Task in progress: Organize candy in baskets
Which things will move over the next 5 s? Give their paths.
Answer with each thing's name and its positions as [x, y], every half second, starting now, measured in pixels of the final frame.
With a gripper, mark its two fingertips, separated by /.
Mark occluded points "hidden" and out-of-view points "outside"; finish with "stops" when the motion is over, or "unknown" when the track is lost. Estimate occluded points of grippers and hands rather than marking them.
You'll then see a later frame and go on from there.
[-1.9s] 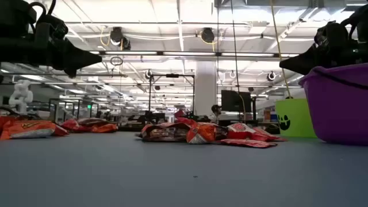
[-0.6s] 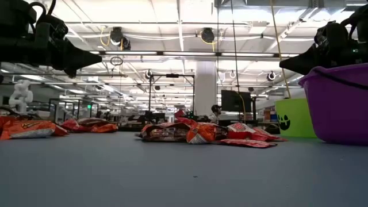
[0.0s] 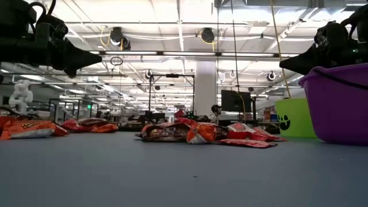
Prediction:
robot's left gripper: [101, 59]/[101, 59] [101, 59]/[101, 59] [101, 46]/[101, 46] [108, 43]/[108, 43] [135, 59]/[135, 59] [137, 73]/[139, 71] [141, 88]/[148, 82] [149, 109]/[157, 108] [152, 126]/[160, 125] [151, 134]/[156, 135] [158, 132]/[158, 132]
robot's right gripper: [280, 65]/[280, 65] [280, 65]/[280, 65] [281, 49]/[281, 49] [281, 43]/[281, 43] [280, 44]/[280, 44] [281, 41]/[281, 41] [281, 42]/[280, 44] [280, 42]/[280, 46] [282, 35]/[281, 40] [282, 35]/[281, 40] [280, 38]/[279, 43]

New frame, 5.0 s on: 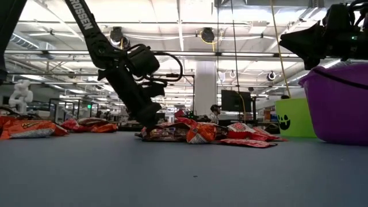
orange candy packet: hidden [179, 95] [194, 62] [189, 50] [185, 38] [182, 30] [181, 29] [200, 42] [244, 55] [268, 70] hidden
robot's left gripper: [158, 132]/[158, 132] [174, 96]/[174, 96] [188, 65]/[188, 65] [175, 47]/[175, 47] [175, 40]/[175, 40] [176, 37]/[176, 37] [176, 39]/[176, 40] [173, 56]/[173, 58] [172, 62]/[172, 62] stops
robot's right gripper: [280, 38]/[279, 43] [275, 37]/[274, 42] [254, 37]/[253, 43] [231, 37]/[232, 47] [206, 36]/[206, 47] [184, 23]/[184, 34] [177, 25]/[177, 29] [189, 39]/[189, 40] [242, 56]/[243, 56] [277, 81]/[278, 80] [284, 99]/[285, 98]

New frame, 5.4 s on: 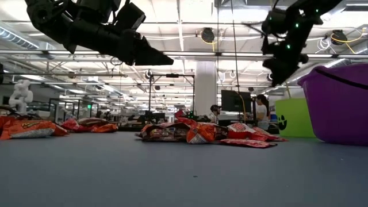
red candy bar: hidden hidden hidden hidden hidden [220, 110] [232, 86] [256, 65] [279, 78] [289, 93] hidden
robot's right gripper: [272, 86]/[278, 84] [231, 68]/[236, 71] [219, 103]/[223, 102] [221, 128]/[225, 125] [224, 131]/[226, 129] [222, 124]/[223, 124] [232, 83]/[232, 83] [260, 59]/[260, 59] [283, 80]/[283, 80] [292, 93]/[293, 93] [286, 91]/[291, 89]

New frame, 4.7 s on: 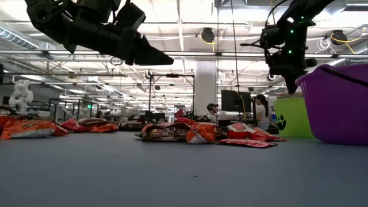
red and white candy packet: hidden hidden hidden hidden hidden hidden hidden hidden [175, 114] [180, 86] [183, 71]
robot's left gripper: [172, 61]/[173, 60] [172, 62]/[173, 61] [172, 61]/[173, 60] [166, 72]/[169, 71] [160, 98]/[165, 97] [167, 118]/[173, 118] [167, 126]/[172, 126] [166, 129]/[167, 130] [174, 115]/[174, 115] [178, 86]/[178, 86] [183, 70]/[183, 70]
robot's right gripper: [292, 93]/[293, 93] [270, 85]/[275, 85] [226, 72]/[230, 73] [209, 85]/[213, 86] [209, 84]/[213, 84] [213, 86]/[216, 87] [214, 87]/[217, 88] [212, 86]/[215, 87] [211, 85]/[215, 87] [196, 74]/[199, 78] [183, 61]/[186, 66]

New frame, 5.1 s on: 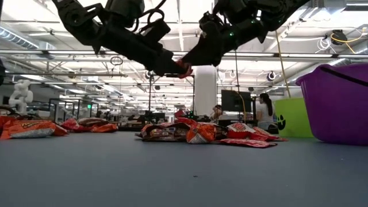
red and white candy packet: [183, 68] [185, 66] [215, 66] [263, 70] [287, 86] hidden hidden hidden hidden hidden hidden
robot's left gripper: [183, 70]/[183, 70] [184, 69]/[184, 70] [178, 81]/[183, 83] [176, 86]/[180, 88] [176, 86]/[181, 88] [176, 86]/[181, 88] [158, 101]/[164, 102] [141, 116]/[149, 116] [144, 129]/[152, 128] [147, 128]/[148, 128] [163, 98]/[163, 98]
robot's right gripper: [182, 59]/[184, 63] [183, 60]/[184, 61] [206, 60]/[206, 60] [260, 67]/[261, 67] [286, 90]/[286, 89] [283, 86]/[287, 83] [248, 55]/[252, 57] [244, 51]/[248, 53] [244, 51]/[248, 53] [245, 52]/[249, 54] [242, 51]/[246, 54]

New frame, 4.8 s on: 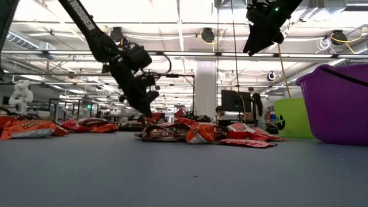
orange candy packet: [152, 117] [183, 66] [194, 38] [197, 32] [197, 31] [224, 46] [260, 66] hidden hidden hidden hidden
robot's left gripper: [151, 114]/[151, 114] [183, 63]/[183, 63] [194, 35]/[194, 35] [194, 33]/[195, 33] [194, 33]/[195, 33] [179, 70]/[180, 68] [174, 95]/[174, 95] [161, 79]/[162, 78] [155, 88]/[158, 87] [144, 113]/[149, 113] [152, 127]/[157, 128]
robot's right gripper: [244, 52]/[249, 55] [230, 51]/[232, 56] [215, 36]/[215, 41] [197, 27]/[197, 34] [197, 29]/[197, 30] [216, 44]/[217, 44] [263, 64]/[264, 64] [290, 86]/[290, 85] [287, 90]/[291, 88] [263, 48]/[269, 49] [258, 42]/[263, 44]

